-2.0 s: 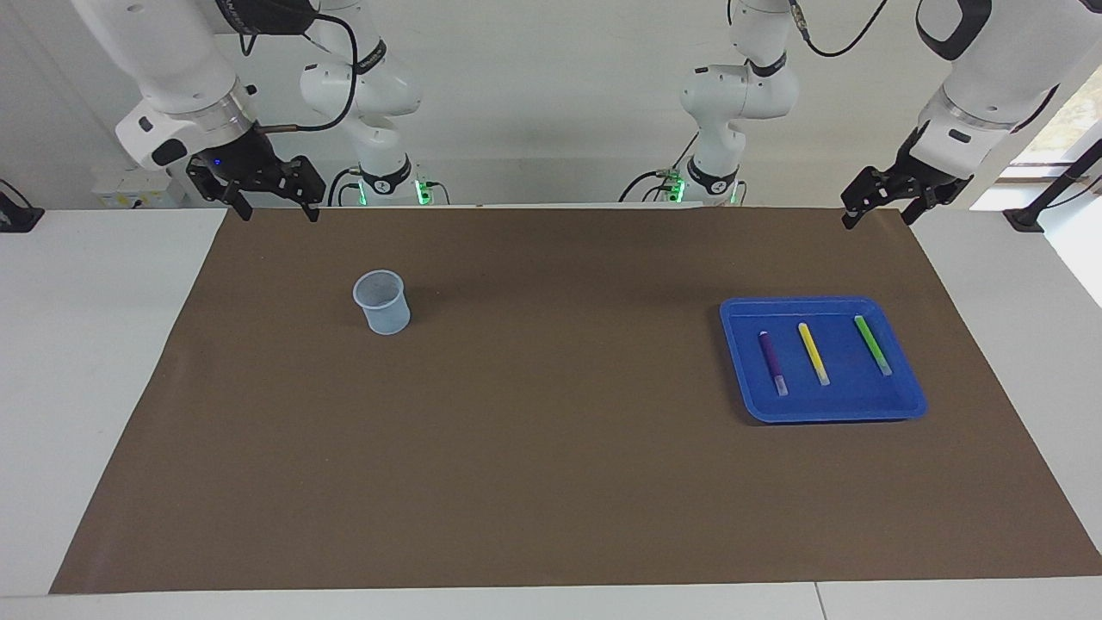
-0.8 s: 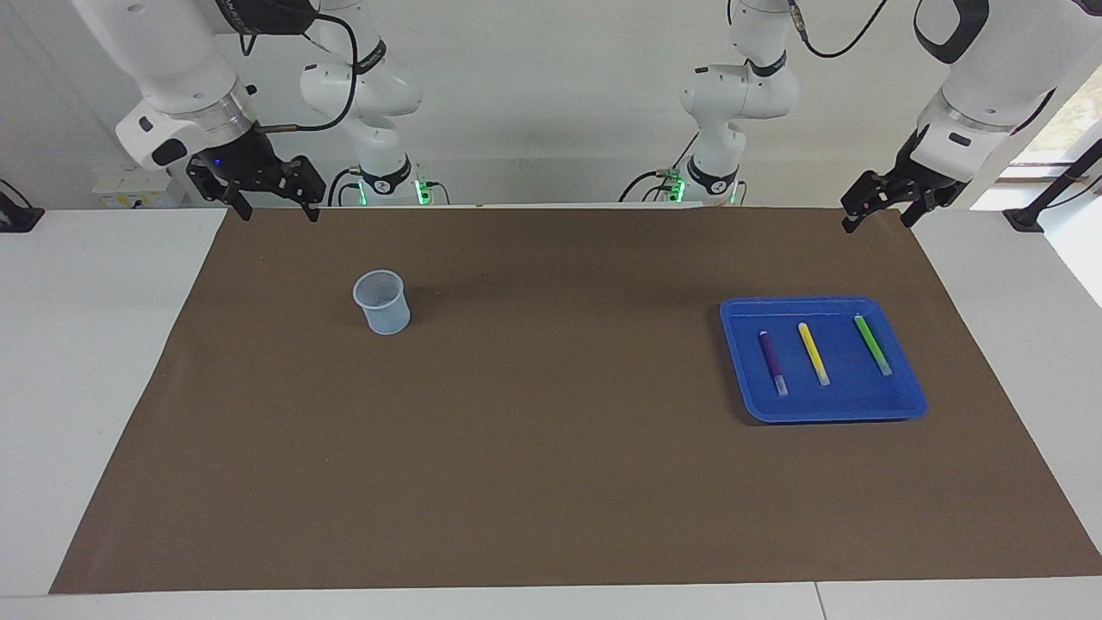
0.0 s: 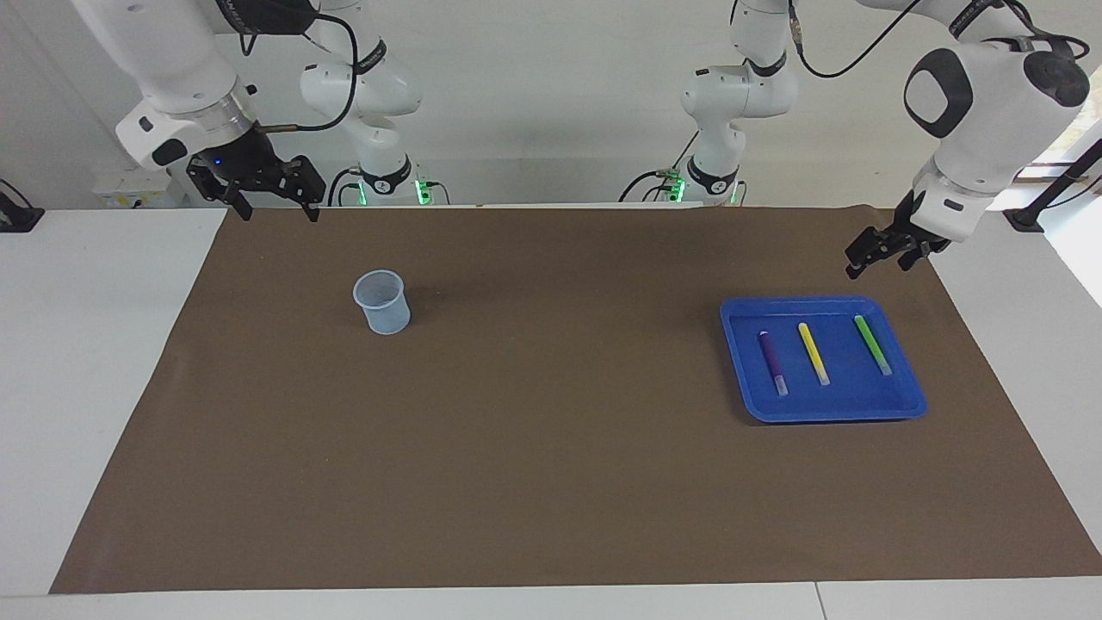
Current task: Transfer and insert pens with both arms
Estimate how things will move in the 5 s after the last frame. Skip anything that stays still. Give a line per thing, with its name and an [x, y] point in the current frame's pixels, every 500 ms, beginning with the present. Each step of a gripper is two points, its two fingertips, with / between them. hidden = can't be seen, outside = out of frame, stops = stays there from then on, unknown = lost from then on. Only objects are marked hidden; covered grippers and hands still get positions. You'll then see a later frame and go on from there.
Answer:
green pen: [873, 344] [873, 344] [873, 344] [873, 344] [873, 344] [873, 344] [871, 344] [861, 344] [857, 344] [860, 338] [800, 300]
robot's left gripper: [856, 284]/[903, 276] [864, 337]/[909, 331] [853, 354]/[897, 348] [852, 359]/[893, 352] [852, 359]/[893, 352] [848, 359]/[888, 352] [847, 359]/[881, 353] [858, 359]/[869, 357] [860, 359]/[867, 358] [864, 348]/[871, 346] [809, 311]/[813, 305]
robot's right gripper: [251, 215]/[313, 217] [251, 215]/[313, 216] [266, 213]/[328, 213] [323, 208]/[378, 198] [368, 211]/[417, 195] [419, 206]/[459, 189] [481, 201]/[521, 188] [486, 203]/[524, 190] [508, 201]/[546, 188] [515, 197]/[554, 184] [515, 196]/[554, 184]

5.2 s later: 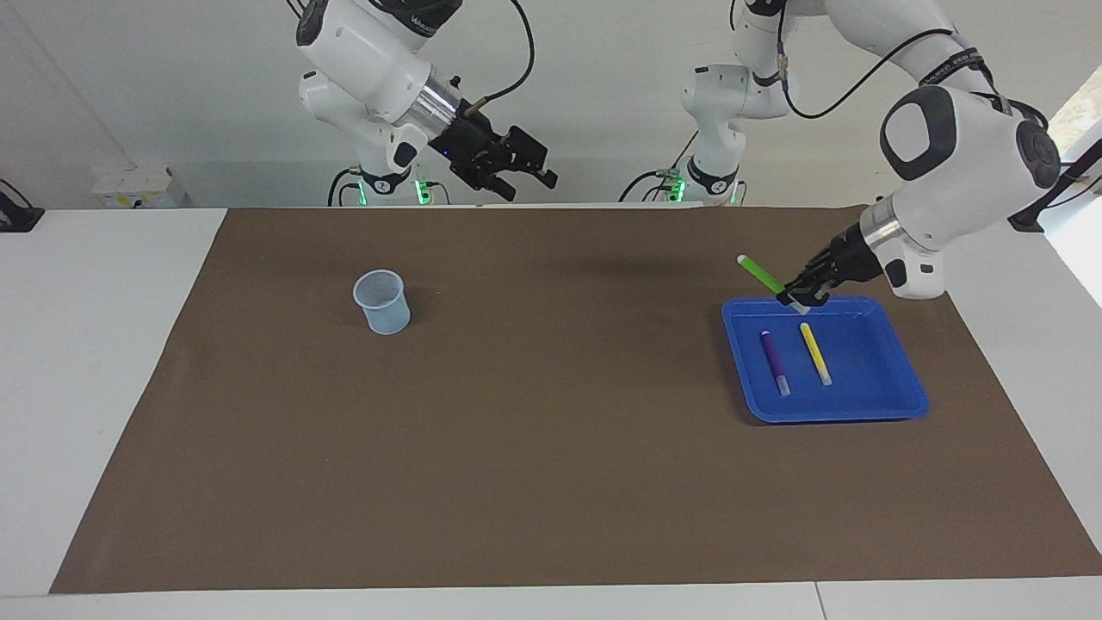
green pen: [773, 284] [671, 247] [637, 232] [630, 227] [623, 223] [622, 220] [623, 220] [567, 226] [464, 243] [389, 266] [371, 279]
robot's left gripper: [775, 297]/[778, 290] [673, 258]/[675, 250] [647, 248]/[647, 240] [636, 242]/[636, 234] [631, 238]/[631, 230] [631, 236]/[631, 228] [632, 236]/[633, 229] [647, 245]/[647, 211] [713, 269]/[717, 236] [779, 287]/[798, 264] [811, 335]/[846, 322]
robot's right gripper: [516, 196]/[554, 184] [548, 180]/[586, 173] [564, 181]/[602, 170] [584, 197]/[617, 186] [591, 202]/[617, 194] [596, 204]/[613, 199] [601, 204]/[608, 202] [579, 207]/[588, 205] [421, 228]/[431, 224] [376, 263]/[386, 260] [362, 270]/[372, 268]

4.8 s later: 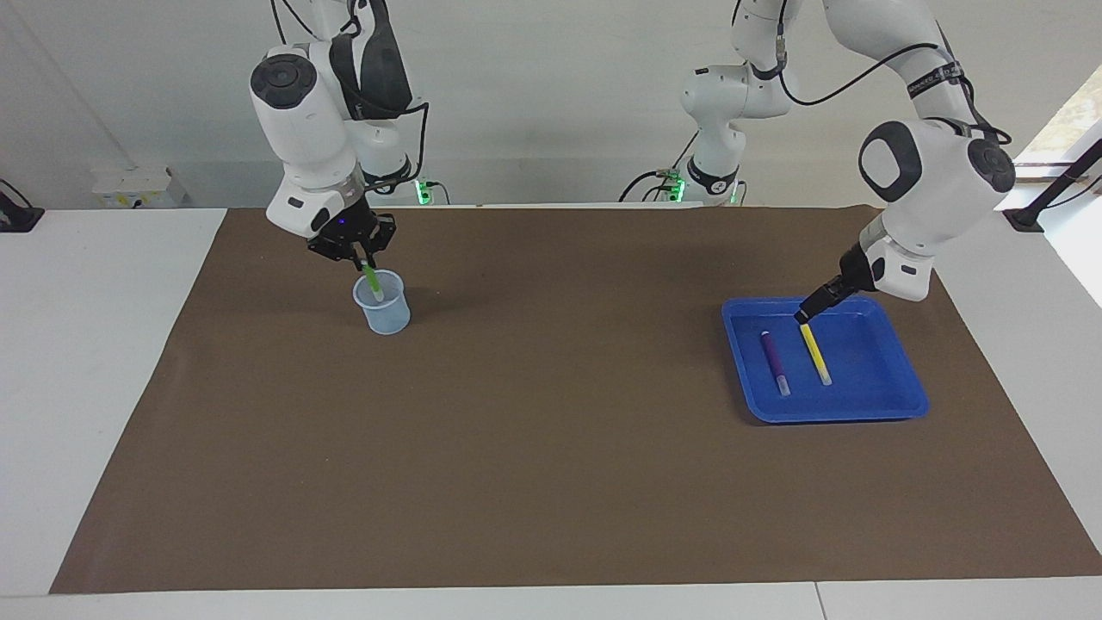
green pen: [370, 277] [373, 284] [389, 304] [384, 297] stops
yellow pen: [813, 353] [813, 353] [813, 353] [814, 353] [815, 353] [815, 341] [801, 311] [748, 260] [686, 218] [659, 213] [647, 208]
robot's left gripper: [802, 318]/[832, 300] [816, 356]/[858, 349] [801, 367]/[844, 365] [806, 368]/[836, 367] [817, 369]/[825, 369] [821, 363]/[829, 362] [802, 317]/[808, 314] [749, 259]/[751, 253] [688, 232]/[689, 225] [660, 227]/[661, 220] [659, 222]/[659, 215]
robot's right gripper: [362, 267]/[372, 265] [354, 273]/[381, 267] [331, 257]/[387, 244] [363, 209]/[418, 188] [406, 194]/[454, 182] [481, 190]/[521, 187] [551, 179]/[589, 178] [566, 177]/[602, 176] [579, 169]/[615, 169] [603, 164]/[642, 159] [602, 178]/[641, 172]

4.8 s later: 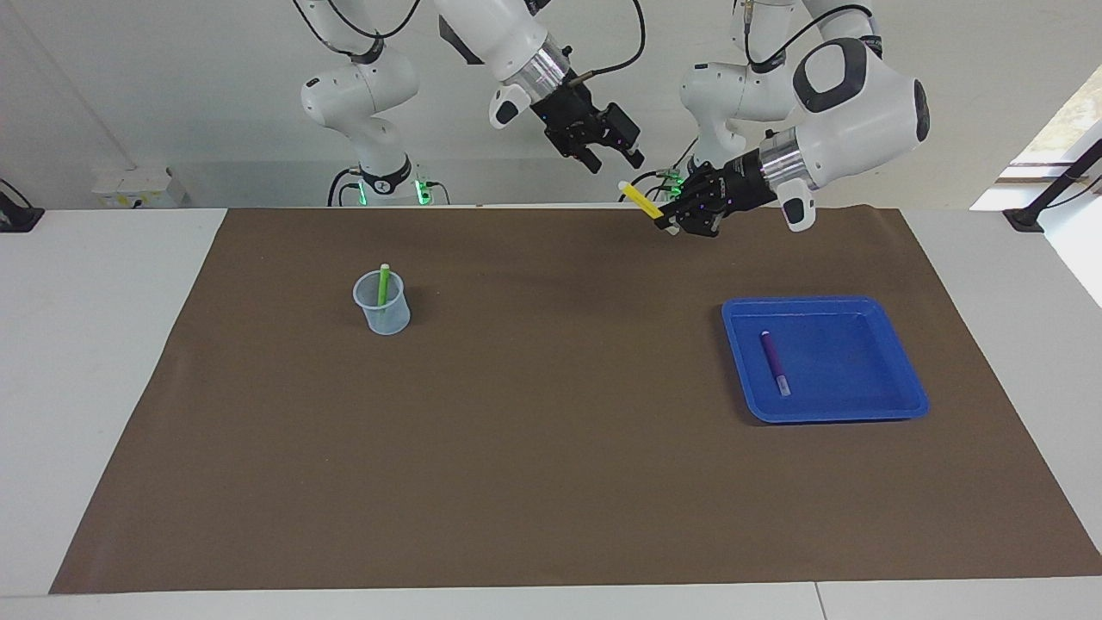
yellow pen: [647, 208] [647, 207] [647, 207] [647, 206] [647, 205] [626, 205] [549, 217] [443, 241] [390, 257] [387, 279] [385, 296]
robot's left gripper: [659, 224]/[659, 216] [659, 222]/[659, 215] [658, 222]/[659, 215] [658, 222]/[659, 215] [657, 222]/[658, 215] [661, 229]/[661, 203] [674, 236]/[680, 203] [738, 262]/[763, 244] [779, 322]/[817, 312] [771, 351]/[813, 349] [760, 367]/[798, 367]
robot's right gripper: [600, 171]/[640, 165] [615, 185]/[645, 181] [618, 186]/[644, 182] [618, 192]/[637, 190] [626, 191]/[634, 190] [619, 194]/[627, 193] [541, 204]/[550, 202] [405, 238]/[415, 235] [374, 252]/[384, 249] [374, 261]/[384, 257] [356, 261]/[396, 246]

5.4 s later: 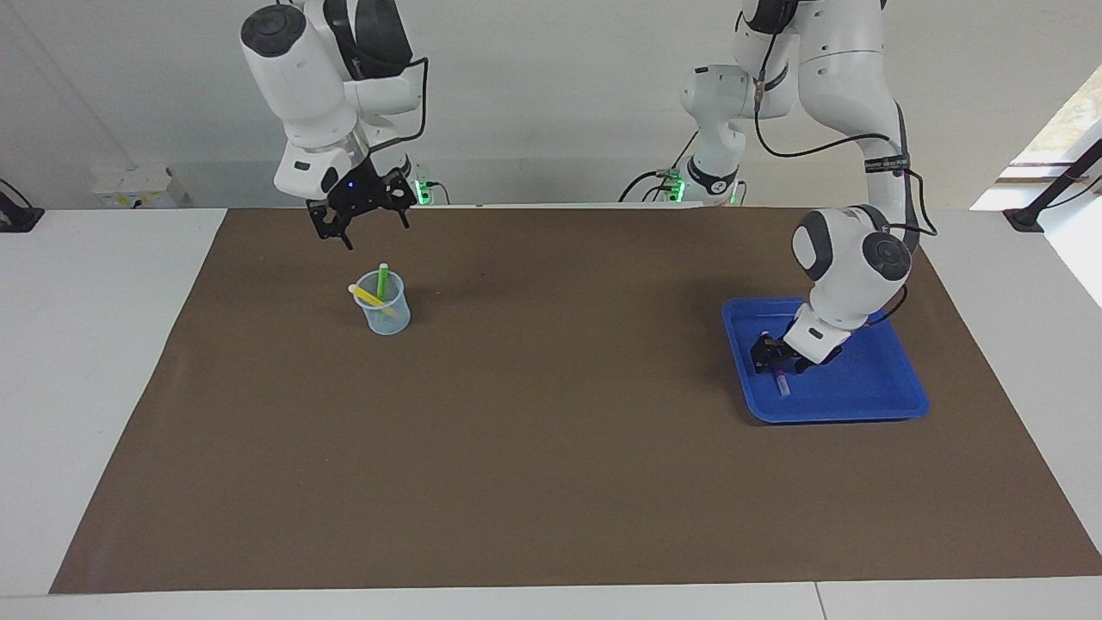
purple pen: [773, 363] [777, 363] [784, 350] [784, 315] [722, 251] [664, 220] [636, 213] [632, 207] stops
robot's left gripper: [763, 374]/[794, 374] [776, 377]/[784, 377] [782, 366]/[790, 366] [783, 317]/[791, 315] [726, 252]/[731, 247] [668, 235]/[670, 228] [645, 224]/[644, 217] [639, 220]/[639, 213] stops
robot's right gripper: [380, 219]/[428, 192] [423, 203]/[467, 184] [461, 198]/[505, 184] [509, 193]/[552, 183] [520, 189]/[561, 181] [541, 181]/[581, 174] [574, 184]/[615, 174] [586, 199]/[619, 191] [597, 198]/[625, 191] [602, 198]/[622, 193] [609, 196]/[617, 194]

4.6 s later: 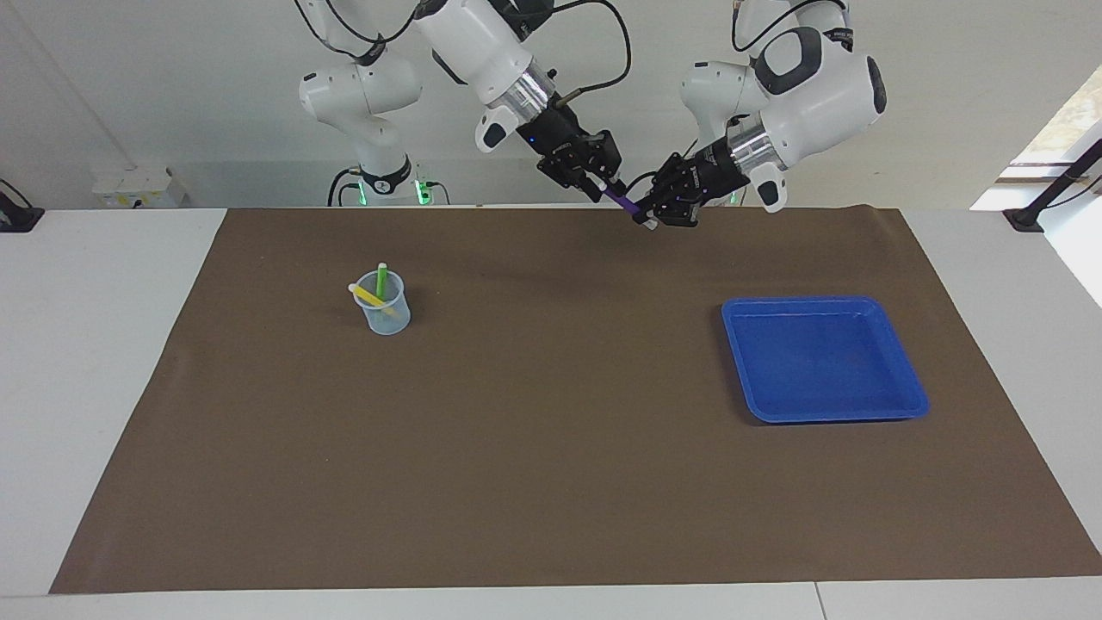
purple pen: [627, 205] [625, 203] [621, 197] [557, 200] [430, 235] [380, 266] [379, 283] [386, 308] stops
robot's left gripper: [636, 220]/[635, 212] [635, 219]/[634, 211] [634, 224]/[630, 195] [648, 232]/[643, 193] [658, 240]/[652, 203] [700, 256]/[709, 227] [785, 245]/[821, 226] [835, 198]/[890, 194] [835, 216]/[891, 215] stops
robot's right gripper: [604, 198]/[621, 194] [609, 196]/[617, 194] [605, 189]/[614, 188] [507, 203]/[517, 200] [409, 233]/[419, 230] [375, 264]/[384, 260] [362, 273]/[370, 269] [353, 276]/[378, 264] [338, 246]/[392, 223] [262, 208]/[328, 197] [252, 225]/[315, 221]

